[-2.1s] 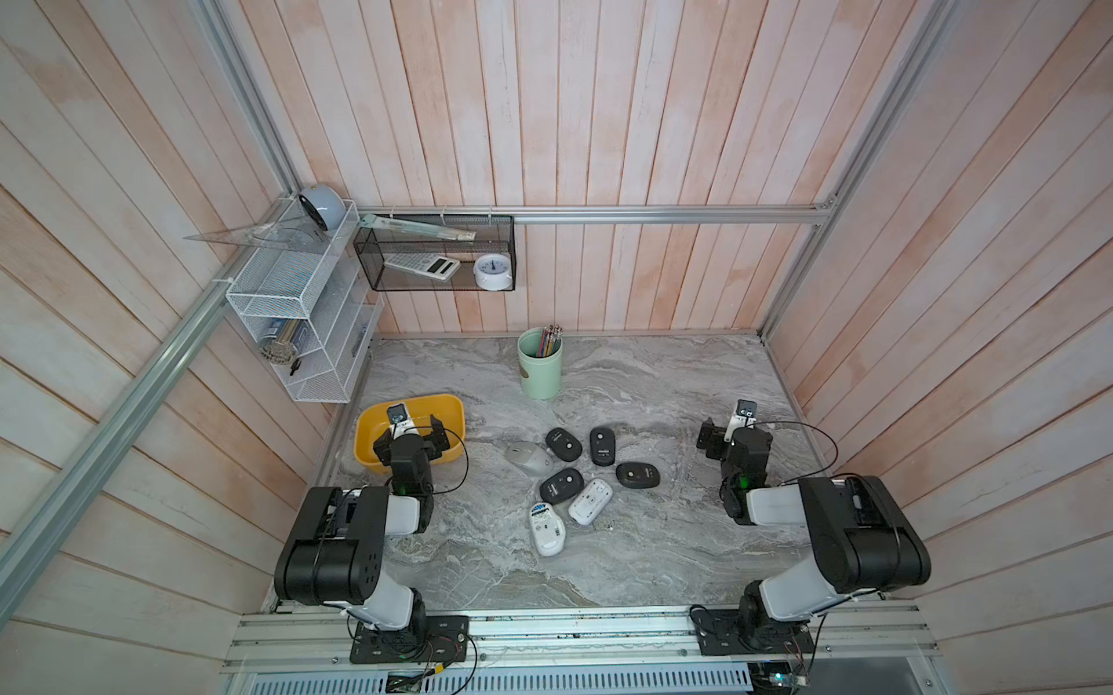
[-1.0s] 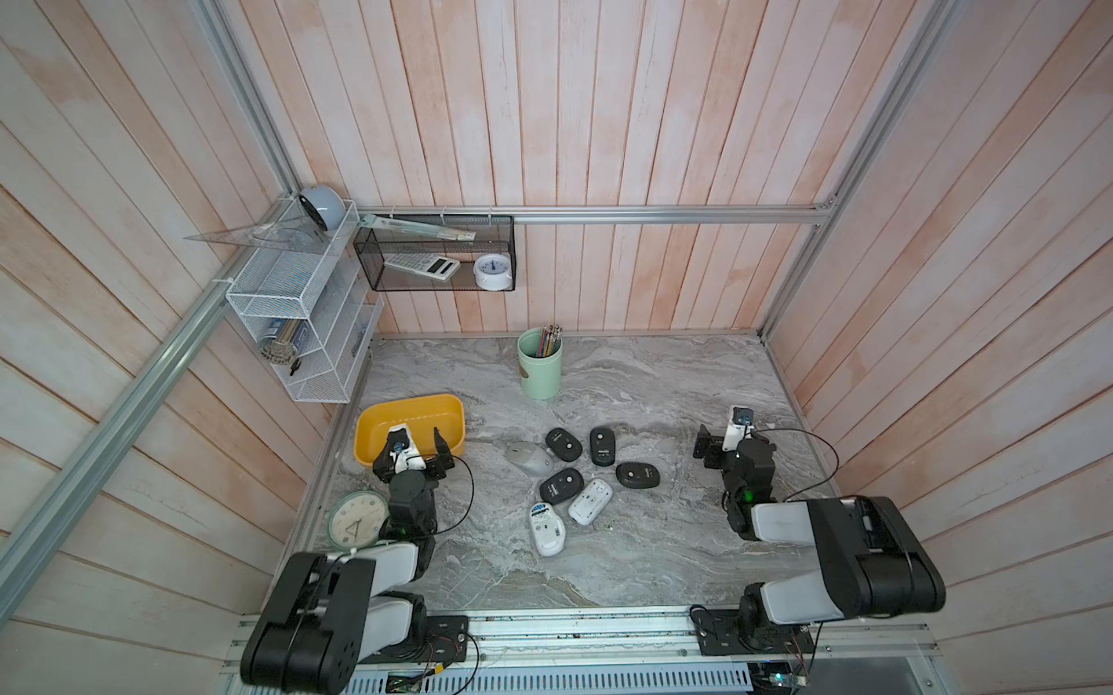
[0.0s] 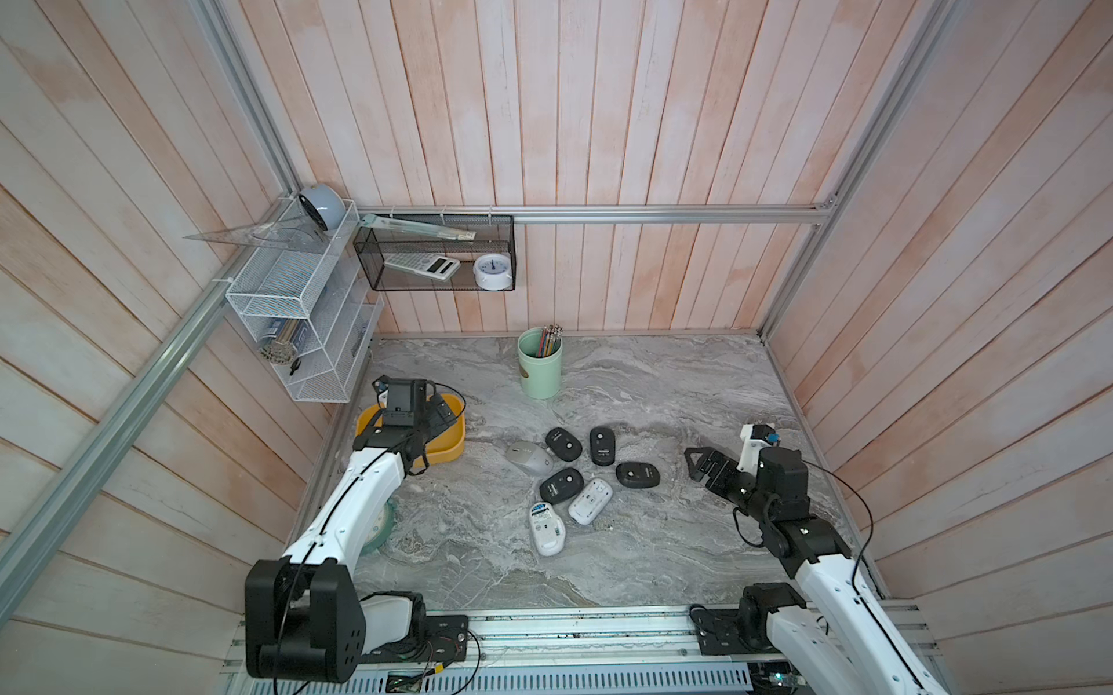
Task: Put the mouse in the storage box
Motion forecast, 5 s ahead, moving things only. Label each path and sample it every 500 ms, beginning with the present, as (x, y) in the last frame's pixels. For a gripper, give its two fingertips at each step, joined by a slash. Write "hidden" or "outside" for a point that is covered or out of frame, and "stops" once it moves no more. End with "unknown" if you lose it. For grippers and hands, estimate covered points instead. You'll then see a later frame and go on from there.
yellow storage box: (410, 431) (414, 435) (441, 439) (458, 438) stops
grey mouse: (525, 457) (525, 457) (526, 457) (529, 457) (529, 457) (529, 457) (529, 457) (529, 458) (530, 461) (536, 458) (517, 430)
robot's left gripper: (406, 436)/(443, 409) (449, 432)/(487, 416) (500, 431)/(534, 420) (503, 422)/(543, 411) (385, 418)/(438, 397) (345, 449)/(402, 429) (312, 463)/(370, 437) (305, 465)/(362, 437) (302, 466)/(360, 437) (301, 467)/(359, 437) (292, 473)/(349, 441)
robot's right gripper: (687, 451)/(718, 469) (657, 486)/(691, 495) (650, 489)/(685, 494) (617, 483)/(655, 476) (582, 469)/(618, 450) (550, 466)/(577, 442) (524, 462)/(547, 438) (517, 469)/(536, 446) (522, 478)/(538, 457) (529, 468)/(546, 445) (500, 421)/(523, 402)

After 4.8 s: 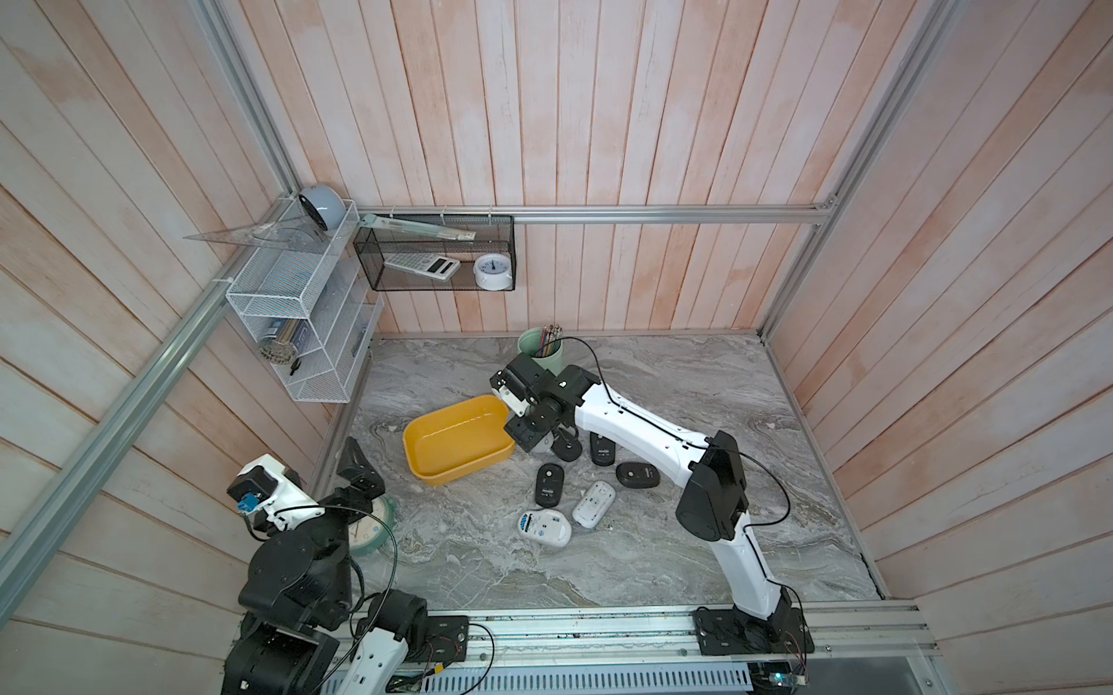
grey mouse: (527, 434) (498, 421) (490, 424) (501, 431) stops
black mouse: (550, 485) (551, 485) (551, 485) (551, 485) (551, 485) (551, 485) (551, 485) (551, 485) (554, 483) (552, 482) (505, 450)
robot's left gripper: (295, 470)/(353, 439) (288, 475)/(346, 441) (287, 475)/(344, 440) (290, 473)/(348, 438) (295, 469)/(352, 435) (376, 438)/(428, 420) (482, 474)/(522, 469) (520, 483)/(551, 479) (541, 483)/(564, 478) (550, 478)/(563, 475) (527, 429)/(542, 427)
robot's right gripper: (514, 439)/(535, 418) (476, 412)/(499, 395) (472, 430)/(494, 415) (493, 436)/(515, 421) (489, 427)/(519, 407) (551, 416)/(588, 395) (641, 464)/(683, 454) (654, 471)/(696, 466) stops

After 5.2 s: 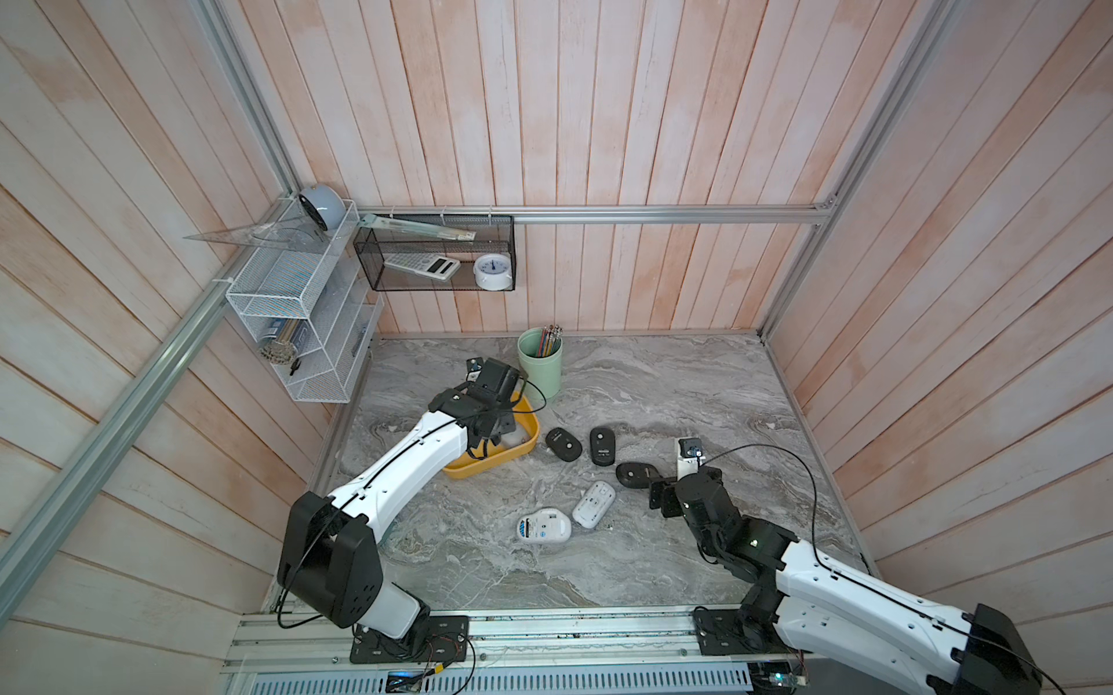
robot's left gripper: (483, 420)/(498, 417) (457, 427)/(472, 425) (460, 429)/(474, 429) (466, 436)/(480, 436) (474, 432)/(495, 432) (482, 434)/(506, 431) (422, 413)/(458, 397) (351, 421)/(405, 404) (360, 434)/(416, 417) stops
robot's right gripper: (650, 471)/(693, 466) (650, 471)/(693, 466) (650, 472)/(693, 466) (650, 472)/(692, 467) (650, 472)/(692, 467) (650, 473)/(692, 467) (597, 500)/(631, 478) (554, 526)/(579, 496) (545, 540)/(566, 509) (539, 542)/(558, 513) (534, 543)/(555, 510)

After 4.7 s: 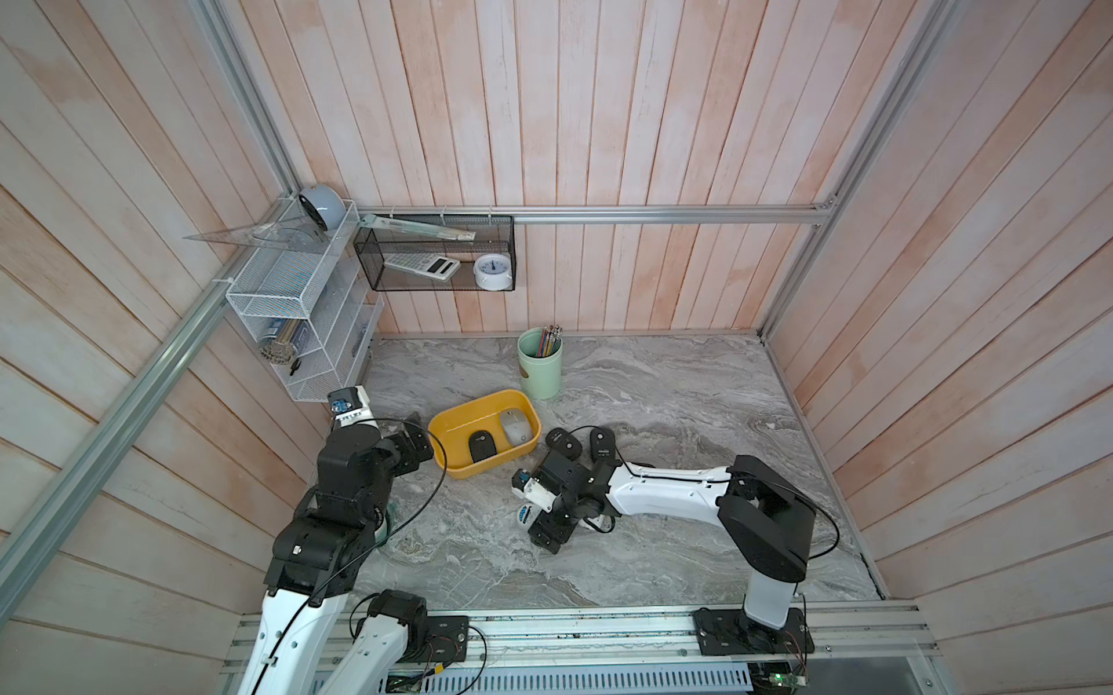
white mouse with label: (543, 518) (544, 514) (544, 511) (545, 508) (546, 507) hidden hidden hidden (468, 462) stops
robot's left gripper: (363, 433)/(418, 416) (364, 433)/(418, 416) (363, 433)/(418, 416) (363, 434)/(418, 416) (342, 442)/(398, 419) (284, 477)/(341, 438) stops
robot's right gripper: (534, 543)/(554, 511) (536, 535)/(557, 506) (536, 530)/(553, 509) (538, 528)/(547, 517) (528, 490)/(538, 478) (481, 434)/(493, 424) (452, 440)/(465, 431) (451, 457)/(463, 449) (466, 451)/(477, 442) (461, 455)/(475, 441) (449, 462)/(466, 444)

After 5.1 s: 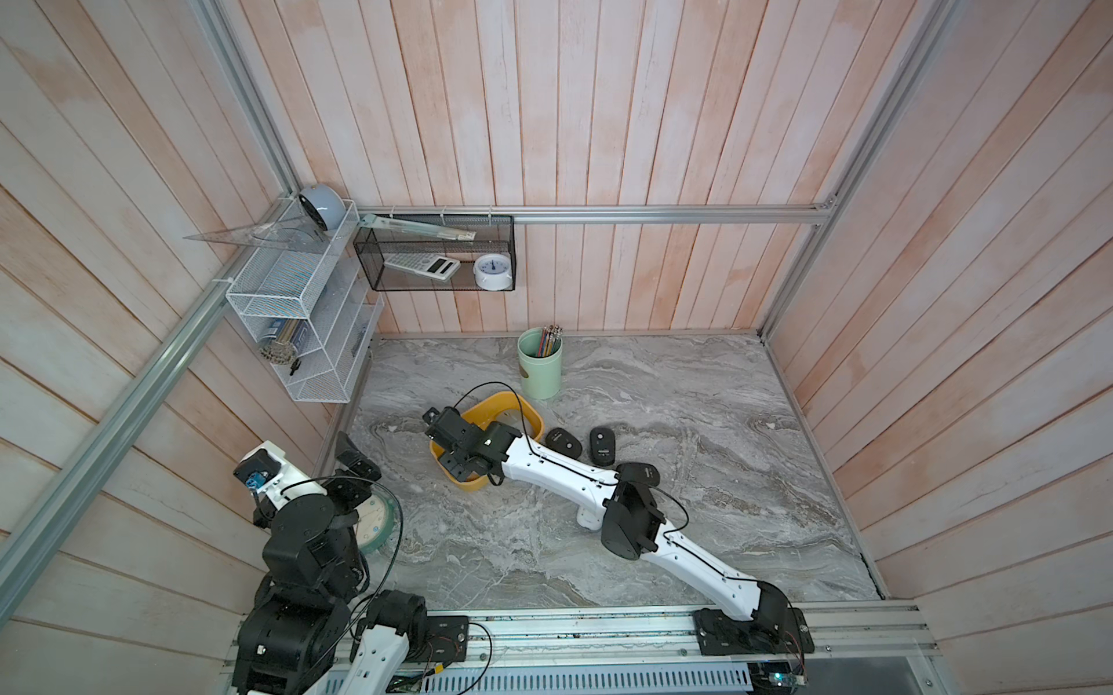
robot's left gripper: (287, 473)/(344, 434) (289, 472)/(346, 433) (310, 458)/(366, 425) (430, 445)/(479, 436) (527, 482)/(569, 486) (567, 491)/(602, 495) (574, 500)/(603, 504) (583, 504)/(608, 507) (593, 501)/(615, 503) (599, 500)/(620, 502) (609, 497)/(621, 498)
robot's right gripper: (448, 462)/(466, 444) (449, 470)/(466, 454) (485, 454)/(506, 435) (620, 449)/(647, 439) (686, 472)/(716, 474) stops

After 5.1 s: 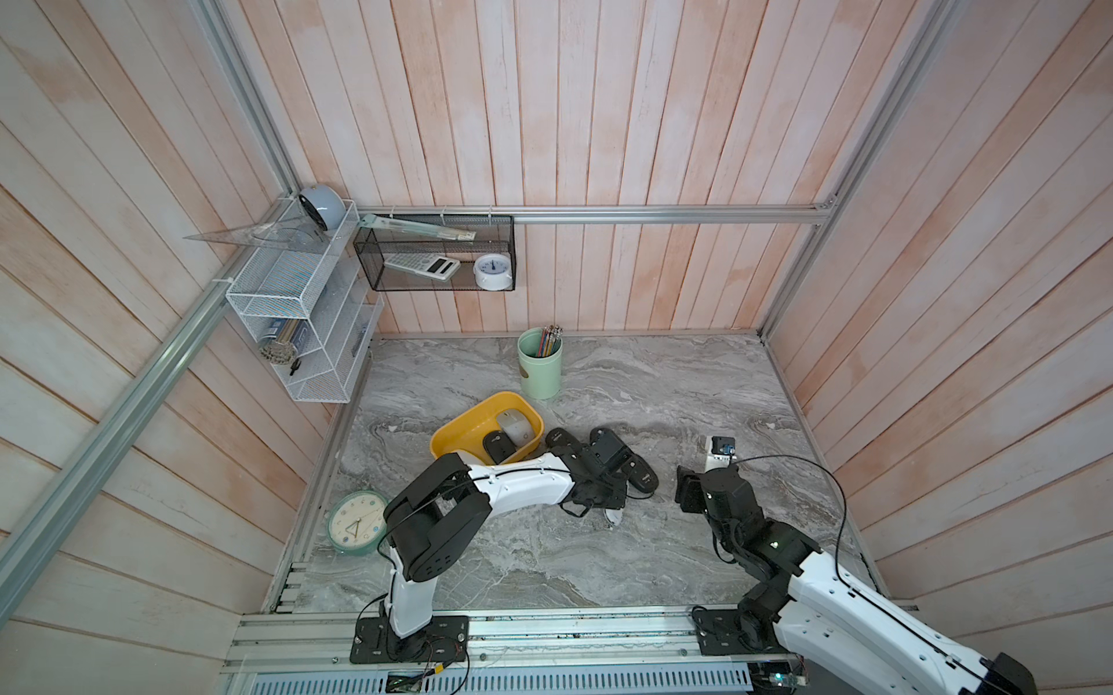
white mouse: (610, 499) (576, 476) (475, 429) (478, 433) stops
robot's left gripper: (609, 497)/(621, 498) (570, 471)/(582, 472) (458, 424)/(470, 423) (451, 433)/(461, 434) (464, 438)/(473, 440) (475, 436)/(497, 440) (449, 417)/(485, 406) (339, 432)/(398, 410) (346, 445)/(404, 425) stops
robot's right gripper: (679, 468)/(709, 470) (679, 467)/(710, 470) (679, 467)/(710, 470) (679, 468)/(710, 470) (680, 467)/(710, 469) (680, 467)/(710, 469) (643, 444)/(673, 443) (577, 435)/(605, 431) (557, 444)/(585, 439) (550, 450)/(572, 445) (561, 455)/(574, 451)

